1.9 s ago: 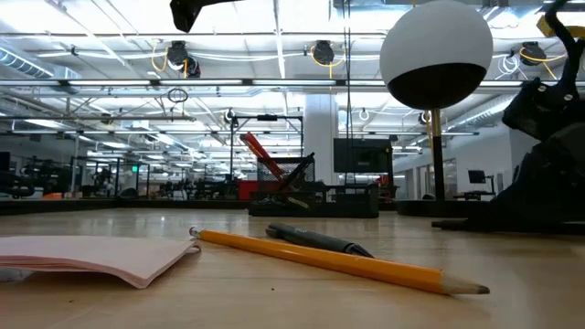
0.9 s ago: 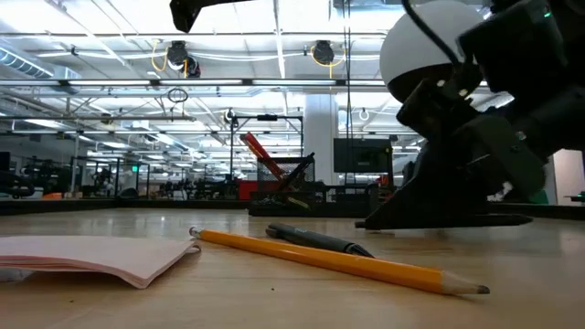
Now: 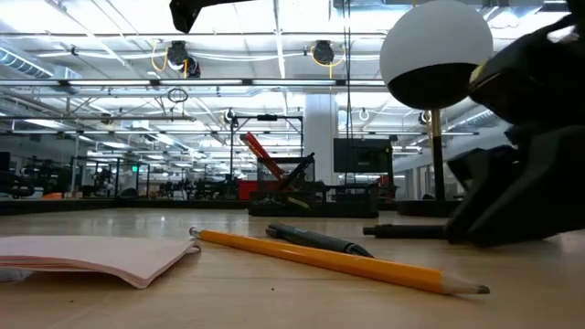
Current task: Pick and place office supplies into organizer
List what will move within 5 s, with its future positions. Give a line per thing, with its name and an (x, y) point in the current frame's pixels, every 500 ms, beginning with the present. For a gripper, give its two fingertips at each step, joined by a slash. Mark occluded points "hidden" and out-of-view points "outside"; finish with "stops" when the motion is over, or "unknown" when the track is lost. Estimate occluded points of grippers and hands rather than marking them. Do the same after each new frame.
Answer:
black pen: (453, 232) (453, 232) (452, 231) (450, 230) (468, 203) (388, 92) (347, 39) (318, 15) (305, 10) (286, 6) (286, 6)
robot's left gripper: outside outside outside outside (263, 4)/outside outside (267, 1)/outside (266, 2)/outside (269, 2)/outside (271, 1)/outside outside
robot's right gripper: (470, 242)/(449, 240) (503, 168)/(486, 167) (513, 251)/(498, 243) (519, 268)/(516, 266) (485, 208)/(483, 208) (432, 107)/(431, 110) (365, 53)/(365, 56) (328, 27)/(328, 30) (312, 7)/(313, 10) (293, 5)/(293, 7) (294, 5)/(295, 8)

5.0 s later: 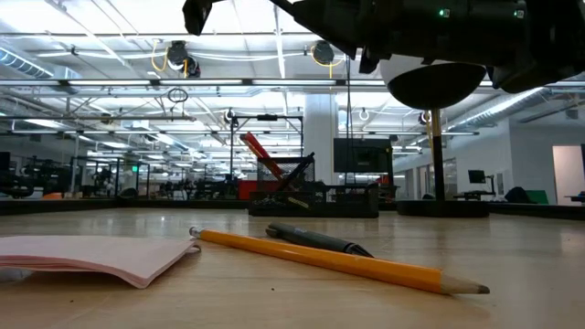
black pen: (286, 6) (283, 29) (278, 62) (271, 85) (272, 94) (284, 134) (292, 176) stops
robot's left gripper: outside (270, 3)/outside (273, 43)/(276, 41) (268, 85)/(271, 82) (270, 79)/(272, 77) (284, 114)/(287, 112) (287, 141)/(294, 139) (296, 116)/(302, 112) (308, 41)/(312, 32) outside outside
robot's right gripper: (294, 5)/(295, 8) outside outside/(371, 6) outside/(376, 9) outside/(370, 16) (370, 3)/(369, 20) (370, 5)/(369, 23) (367, 30)/(367, 43) (345, 131)/(350, 143) (293, 162)/(306, 169) (291, 253)/(305, 244)

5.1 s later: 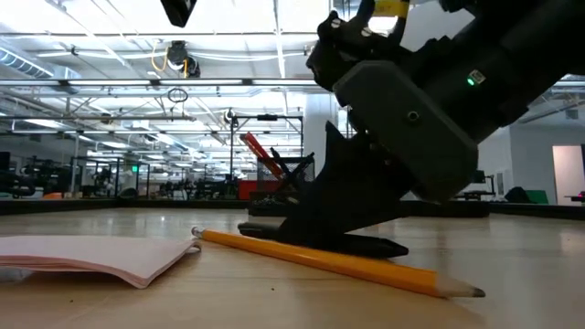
dark gray pen with clip: (323, 240) (324, 236) (315, 235) (315, 233) (345, 163) (350, 97) (340, 57) (329, 16) (315, 27) (309, 22) (303, 22)
robot's left gripper: outside outside outside outside outside (273, 20)/outside (274, 23)/outside (274, 24)/outside (278, 21)/outside (278, 22)/outside (281, 9)/(283, 1)
robot's right gripper: (312, 272)/(323, 259) (403, 322)/(398, 307) (420, 311)/(415, 303) (398, 288)/(397, 287) (380, 173)/(380, 173) (372, 95)/(373, 95) (361, 62)/(362, 63) (351, 26)/(353, 27) (333, 33)/(334, 35) (322, 24)/(323, 26) (322, 25)/(323, 27)

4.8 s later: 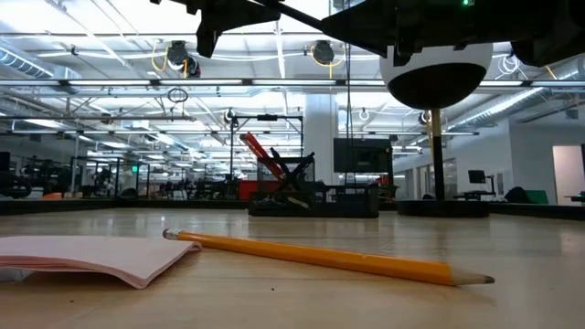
dark gray pen with clip: (305, 19) (299, 25) (294, 32) (282, 59) (274, 83) (282, 132) (289, 155) (294, 169) (293, 176) stops
robot's left gripper: (280, 15)/outside (281, 8)/(283, 1) (282, 18)/(283, 13) (279, 46)/(281, 42) (267, 79)/(269, 77) (276, 116)/(279, 114) (292, 156)/(295, 155) (297, 139)/(303, 137) (295, 67)/(300, 61) (289, 20)/(294, 12) (285, 10)/(290, 1)
robot's right gripper: (322, 25)/(323, 26) (321, 22)/(324, 29) (329, 6)/(333, 24) outside/(358, 12) outside/(366, 15) outside/(365, 17) outside/(366, 20) (371, 8)/(367, 28) (383, 60)/(377, 78) (386, 100)/(374, 121) (332, 209)/(334, 207)

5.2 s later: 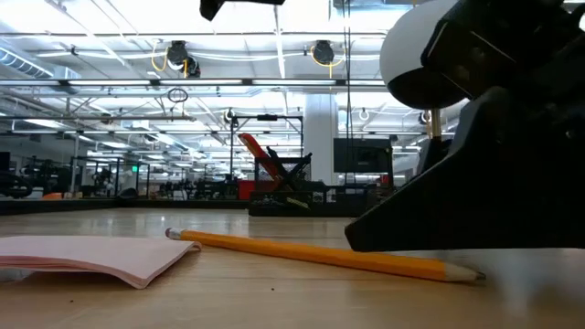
yellow pencil: (326, 255) (355, 254) (369, 248) (353, 246) (299, 247) (301, 245) (299, 242) (315, 216) (346, 203) (347, 242) (338, 243)
pink notepad: (96, 258) (96, 258) (96, 258) (89, 258) (63, 261) stops
robot's left gripper: (284, 4)/outside (284, 4)/outside (283, 0)/outside outside outside outside outside (266, 40)/(269, 33) (270, 48)/(274, 41) (272, 46)/(283, 19) (271, 42)/(281, 17)
robot's right gripper: (348, 244)/(349, 240) (333, 133)/(337, 150) (359, 249)/(365, 250) outside/(414, 322) (384, 301)/(383, 299) (436, 317)/(425, 305) (419, 316)/(417, 314) (385, 234)/(385, 234) (383, 144)/(383, 144) (400, 135)/(398, 138) (305, 227)/(310, 219)

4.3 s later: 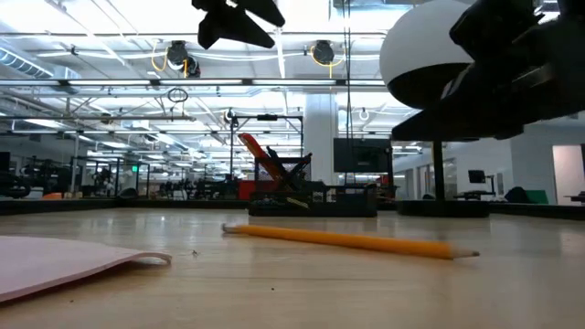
yellow pencil: (351, 241) (342, 242) (332, 244) (323, 245) (322, 241) (322, 238) (322, 234) (331, 151) (333, 80) (290, 104) (197, 229)
robot's left gripper: (273, 45)/(282, 26) (271, 45)/(282, 20) (270, 36)/(279, 11) (270, 33)/(279, 9) (271, 30)/(279, 8) (274, 27)/(282, 4) (274, 30)/(282, 8) (277, 26)/(286, 4) (285, 12)/outside (282, 2)/outside outside
robot's right gripper: (392, 133)/(392, 133) (357, 91)/(341, 124) (305, 290)/(317, 264) (390, 310)/(387, 296) (393, 308)/(387, 290) (399, 309)/(397, 304) (386, 262)/(386, 261) (367, 161)/(367, 161) (364, 72)/(364, 73) (362, 42)/(362, 42) (376, 89)/(372, 97)

